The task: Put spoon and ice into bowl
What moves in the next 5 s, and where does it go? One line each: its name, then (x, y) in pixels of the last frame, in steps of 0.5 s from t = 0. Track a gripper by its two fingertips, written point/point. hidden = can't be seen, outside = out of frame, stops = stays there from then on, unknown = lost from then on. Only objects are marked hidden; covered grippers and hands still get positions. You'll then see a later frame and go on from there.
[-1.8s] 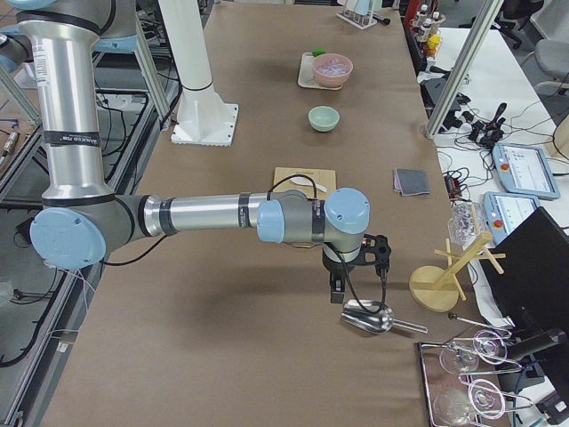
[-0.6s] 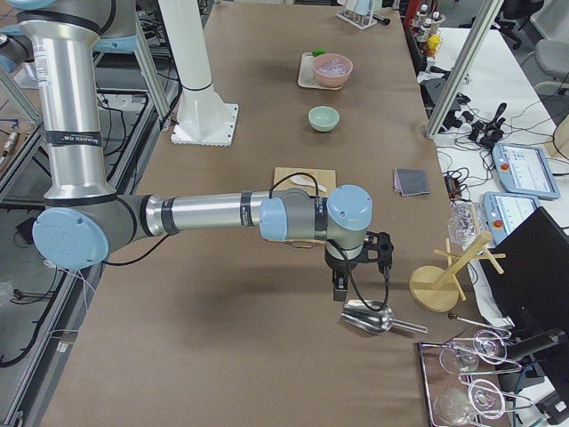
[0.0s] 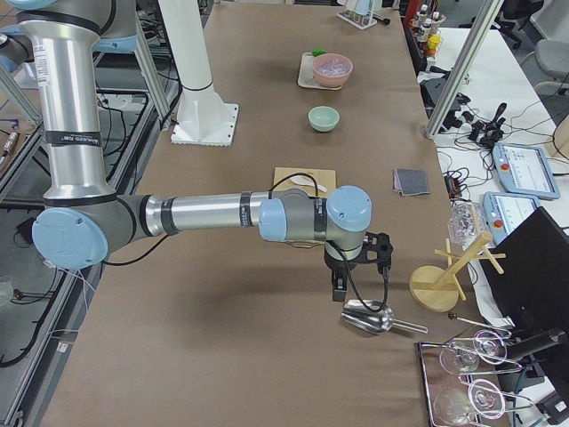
robot's left gripper: outside outside outside outside outside outside outside outside outside/(341, 3) (354, 18)/(350, 25) (352, 30)/(350, 35)
robot's right gripper: (337, 263)/(337, 295) (338, 263)/(337, 295) (338, 262)/(338, 294) (338, 262)/(338, 294) (337, 262)/(337, 294) (337, 262)/(336, 294) (338, 261)/(338, 293) (344, 256)/(347, 288) (348, 240)/(356, 270) (350, 227)/(358, 256) (350, 205)/(352, 232)

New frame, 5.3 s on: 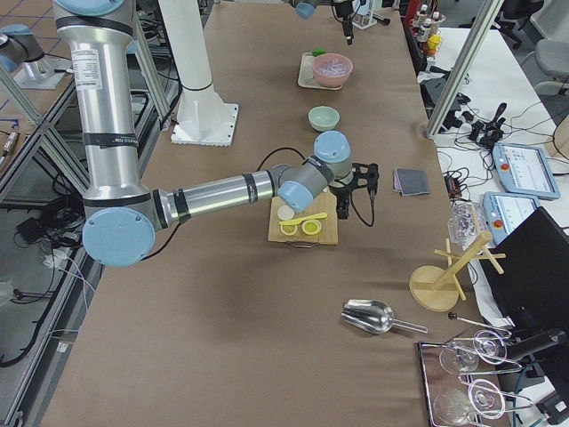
white spoon: hidden hidden (308, 183) (308, 183) (308, 183) (308, 181) (311, 176) (316, 155) (323, 123) (323, 113) (324, 107)
robot's left gripper: (350, 39)/(349, 44) (345, 51)/(343, 58) (345, 53)/(342, 60) (345, 53)/(342, 59) (345, 52)/(342, 59) (345, 52)/(342, 58) (345, 52)/(342, 58) (346, 51)/(343, 58) (347, 53)/(344, 60) (346, 56)/(342, 64) (342, 61)/(339, 68)
robot's right gripper: (348, 191)/(346, 216) (336, 176)/(333, 199) (325, 171)/(320, 191) (319, 173)/(314, 189) (315, 178)/(310, 192) (314, 184)/(312, 191) (317, 182)/(317, 183) (327, 159)/(327, 160) (331, 126)/(331, 127) (333, 112)/(333, 114) (331, 108)/(330, 110)

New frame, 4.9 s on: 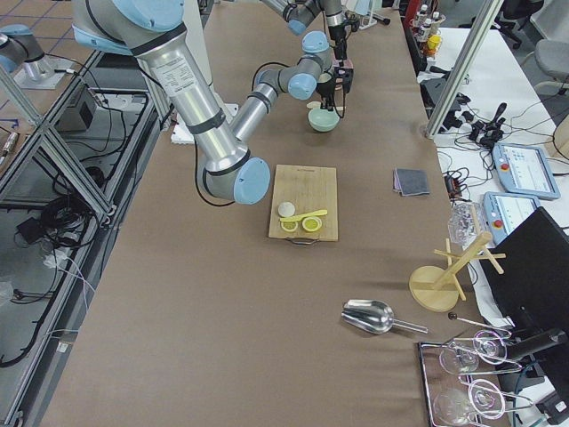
white spoon: (323, 107) (327, 107) (333, 106) (339, 106) (333, 110) (330, 115) stops
robot's left gripper: (344, 60)/(341, 66) (340, 64)/(337, 71) (339, 65)/(336, 72) (339, 65)/(336, 72) (339, 65)/(336, 72) (340, 65)/(336, 72) (339, 65)/(336, 72) (339, 66)/(335, 73) (338, 67)/(334, 75) (337, 69)/(333, 77) (336, 72)/(334, 76)
robot's right gripper: (331, 109)/(331, 110) (333, 109)/(333, 110) (341, 104)/(341, 105) (345, 107)/(345, 108) (338, 111)/(338, 112) (339, 106)/(338, 111) (347, 92)/(343, 110) (353, 89)/(349, 108) stops

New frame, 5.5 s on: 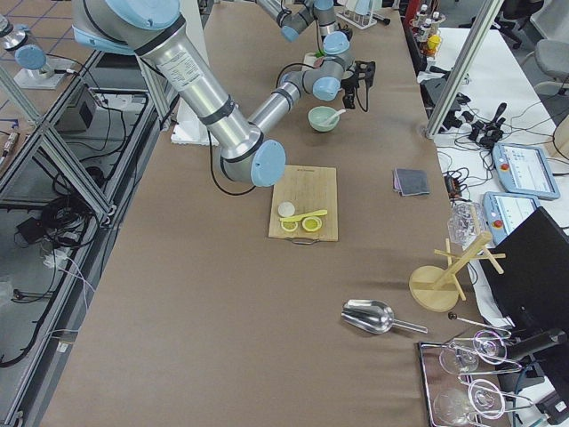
robot's left gripper: (335, 72)/(334, 74) (335, 70)/(334, 72) (339, 63)/(338, 65) (342, 83)/(342, 85) (332, 105)/(332, 107) (323, 113)/(322, 115) (326, 88)/(324, 95) (338, 34)/(335, 44) outside/(347, 4) outside outside
robot's right gripper: (357, 88)/(353, 107) (357, 89)/(353, 108) (355, 91)/(351, 111) (355, 94)/(352, 114) (356, 96)/(353, 116) (356, 98)/(353, 117) (359, 100)/(355, 120) (344, 128)/(347, 148) (336, 183)/(348, 204) (342, 231)/(352, 256) (329, 243)/(335, 271)

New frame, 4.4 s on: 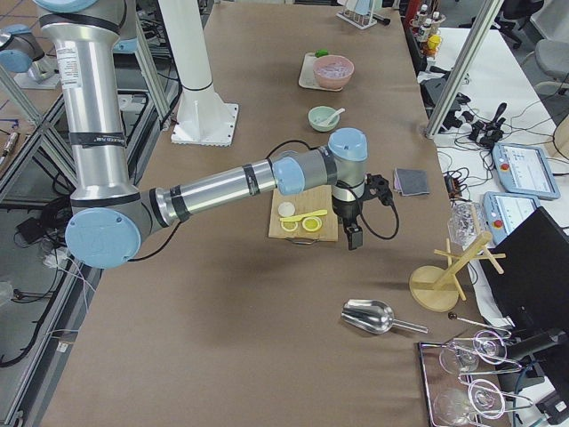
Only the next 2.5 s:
robot's right gripper: (342, 227)/(352, 252) (331, 243)/(337, 271) (322, 240)/(326, 270) stops

